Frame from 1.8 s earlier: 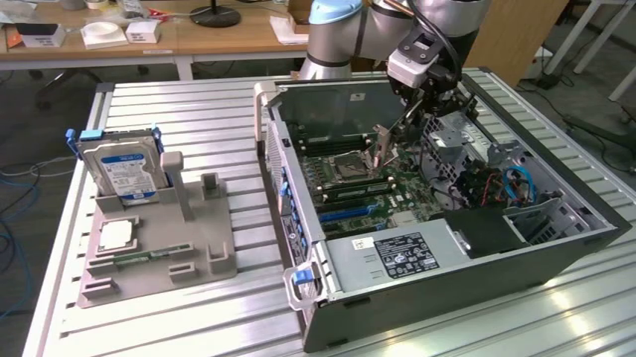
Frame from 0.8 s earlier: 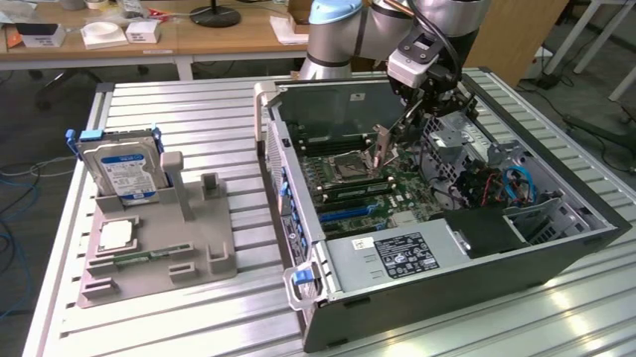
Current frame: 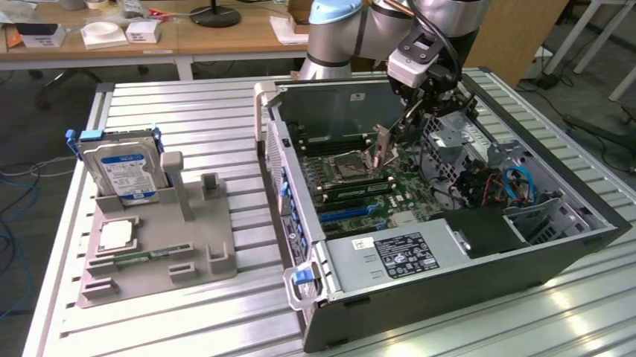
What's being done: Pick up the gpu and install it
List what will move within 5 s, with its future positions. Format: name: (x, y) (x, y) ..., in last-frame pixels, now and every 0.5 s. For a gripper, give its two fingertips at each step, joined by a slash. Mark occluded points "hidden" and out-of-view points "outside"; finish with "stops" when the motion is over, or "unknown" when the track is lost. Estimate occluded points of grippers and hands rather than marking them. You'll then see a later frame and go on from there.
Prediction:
gripper: (409, 118)/(418, 124) (408, 119)/(417, 124) (404, 120)/(413, 126) (403, 121)/(412, 127) (406, 127)/(415, 133) (409, 134)/(419, 139) (409, 136)/(418, 141) stops

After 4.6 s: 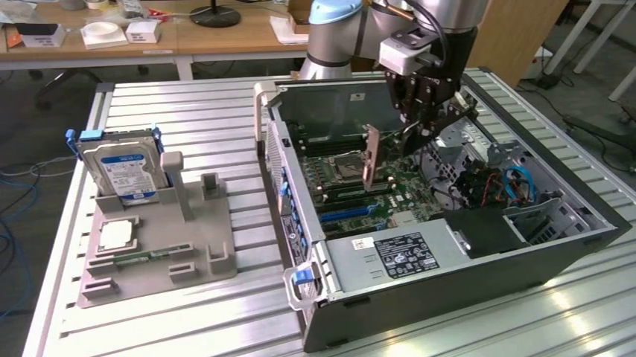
graphics card with metal bracket: (403, 145) (402, 145) (400, 146) (398, 146) (397, 147) (395, 148) (392, 150) (390, 151) (387, 152) stops
gripper: (408, 139)/(417, 145) (409, 140)/(417, 146) (408, 142)/(416, 148) (407, 143)/(414, 150) (406, 145)/(413, 151) (402, 147)/(409, 153) (399, 149)/(405, 156) (397, 151)/(402, 158) (394, 152)/(400, 159) (391, 154)/(396, 161) (389, 155)/(394, 162)

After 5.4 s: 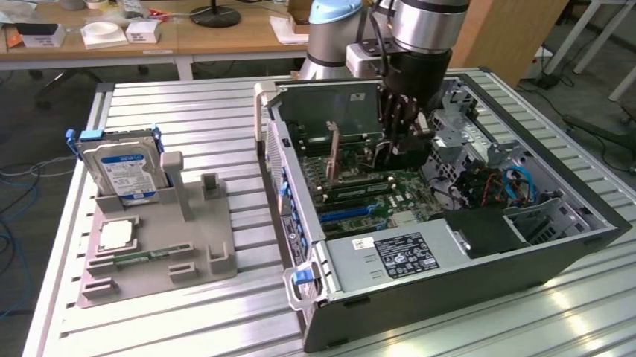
graphics card with metal bracket: (381, 152) (378, 152) (376, 152) (373, 153) (371, 154) (371, 157) (370, 160) (370, 162) (370, 164) stops
gripper: (388, 156)/(392, 163) (385, 158)/(389, 165) (382, 157)/(386, 165) (378, 155)/(382, 163) (376, 156)/(380, 163) (375, 159)/(379, 166) (374, 161)/(378, 168) (375, 164)/(379, 171) (375, 166)/(379, 174) stops

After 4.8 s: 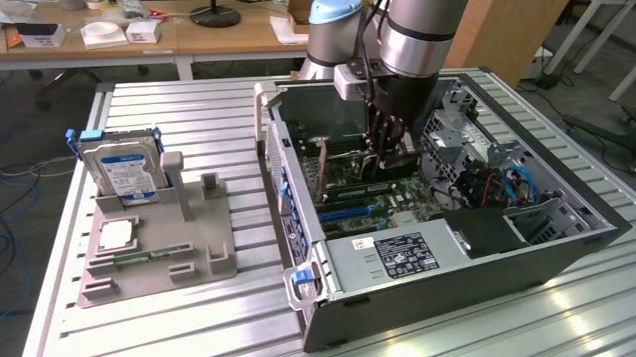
graphics card with metal bracket: (369, 167) (367, 169) (366, 172) (364, 175) (362, 178) (361, 180) (360, 183) (358, 185) (356, 187) (354, 189) (353, 191)
gripper: (374, 169)/(378, 177) (373, 170)/(377, 178) (373, 173)/(376, 181) (370, 177)/(374, 184) (367, 180)/(371, 188) (366, 182)/(370, 190) (365, 184)/(369, 192) (364, 187)/(368, 195) (363, 189)/(367, 197) (361, 191)/(364, 199) (359, 193)/(363, 201)

